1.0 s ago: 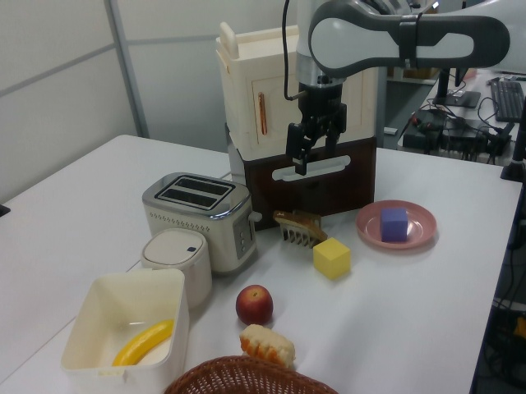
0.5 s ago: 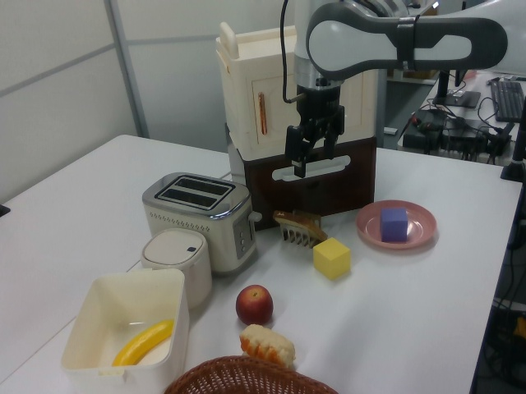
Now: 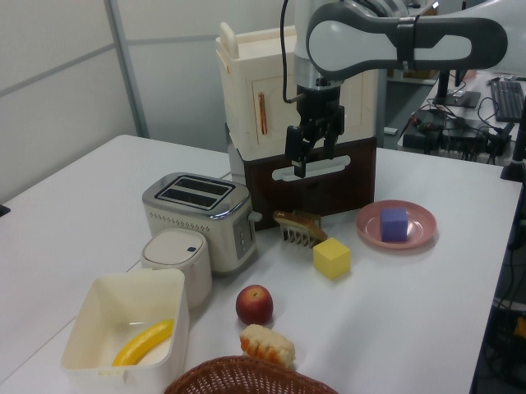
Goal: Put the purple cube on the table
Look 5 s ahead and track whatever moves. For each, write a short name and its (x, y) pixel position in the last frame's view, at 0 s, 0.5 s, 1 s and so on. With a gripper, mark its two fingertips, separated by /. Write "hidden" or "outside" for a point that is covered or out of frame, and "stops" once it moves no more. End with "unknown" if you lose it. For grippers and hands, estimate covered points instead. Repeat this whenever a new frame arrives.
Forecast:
gripper: (328, 158)/(301, 175) (354, 159)/(324, 174) (398, 154)/(363, 163) (395, 183)/(360, 188) (393, 192)/(358, 193) (415, 197)/(379, 200) (424, 198)/(387, 201) (420, 206)/(385, 209) (417, 211)/(382, 215) (414, 214)/(381, 219) (406, 216)/(386, 219)

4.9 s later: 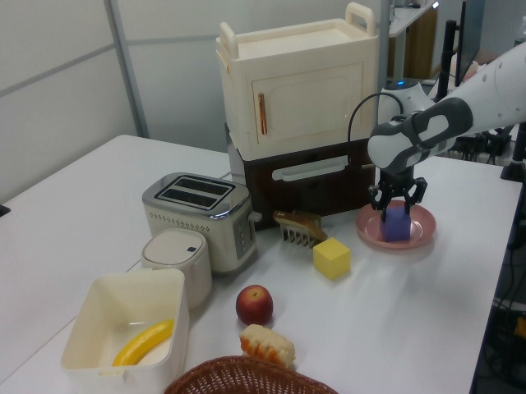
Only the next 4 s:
purple cube: (395, 224) (381, 216) (357, 224) (333, 249) (317, 283) (311, 286) stops
gripper: (406, 216)/(386, 219) (398, 212)/(377, 216) (362, 209)/(343, 215) (341, 231)/(323, 241) (342, 224)/(310, 243) (319, 181)/(286, 197) (302, 181)/(271, 200) (324, 149)/(297, 167) (320, 154)/(294, 173)

